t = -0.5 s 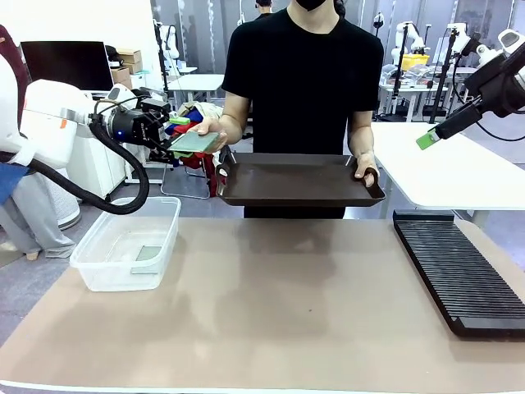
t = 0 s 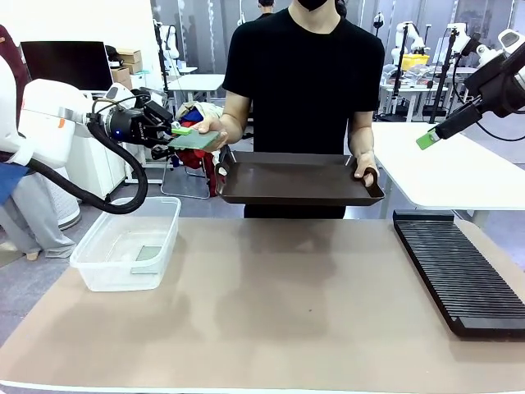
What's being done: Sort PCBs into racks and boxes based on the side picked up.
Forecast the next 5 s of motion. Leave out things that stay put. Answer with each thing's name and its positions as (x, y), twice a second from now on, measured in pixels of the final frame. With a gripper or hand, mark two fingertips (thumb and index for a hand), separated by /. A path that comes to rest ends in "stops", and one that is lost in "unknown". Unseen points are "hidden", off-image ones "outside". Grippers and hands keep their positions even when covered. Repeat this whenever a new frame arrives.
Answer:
green PCB: (194, 140) (194, 138) (194, 135) (194, 136) (194, 136) (194, 136) (194, 136) (188, 144) (177, 154) (150, 187) (136, 215)
dark brown tray: (300, 178) (300, 177) (300, 176) (301, 176) (301, 175) (298, 173) (289, 173) (292, 173) (297, 173) stops
hand on the left: (202, 131)/(189, 130) (201, 128)/(188, 129) (201, 126)/(188, 127) (202, 126)/(189, 127) (215, 143)/(202, 146) (227, 170)/(215, 175) (217, 172)/(205, 178) (221, 171)/(210, 177) (227, 170)/(215, 176) stops
hand on the right: (358, 176)/(367, 185) (358, 175)/(367, 184) (358, 174)/(367, 182) (358, 174)/(368, 182) (359, 173)/(369, 181) (356, 171)/(366, 178) (342, 169)/(353, 176) (347, 170)/(357, 177) (352, 171)/(363, 178) (356, 173)/(365, 182) (360, 172)/(365, 184)
robot's left gripper: (191, 133)/(192, 144) (191, 139)/(191, 140) (191, 138)/(191, 139) (191, 138)/(191, 139) (191, 138)/(191, 139) (191, 138)/(191, 139) (191, 138)/(191, 139) (191, 139)/(191, 140) (174, 156)/(174, 157) (146, 189)/(146, 189) (133, 222)/(132, 223)

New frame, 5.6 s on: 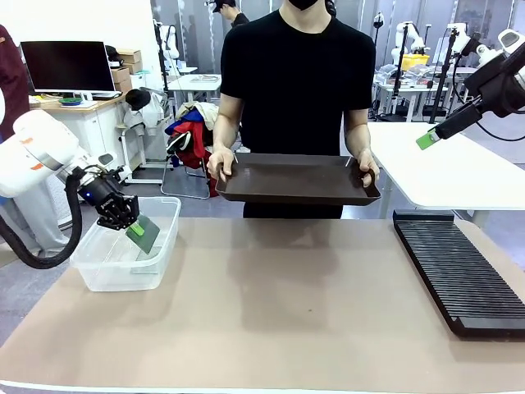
green PCB: (142, 233) (142, 240) (142, 249) (142, 254) stops
hand on the right: (363, 170)/(365, 185) (365, 169)/(366, 185) (369, 167)/(368, 185) (372, 166)/(369, 185) (374, 167)/(371, 185) (376, 168)/(372, 186) stops
robot's left gripper: (141, 235)/(140, 236) (141, 244)/(138, 246) (143, 231)/(127, 241) (139, 217)/(116, 228) (142, 207)/(117, 218) (142, 209)/(116, 220) (125, 177)/(102, 183) (117, 146)/(99, 145) (119, 125)/(109, 118) (122, 127)/(123, 118) (123, 128)/(125, 119)

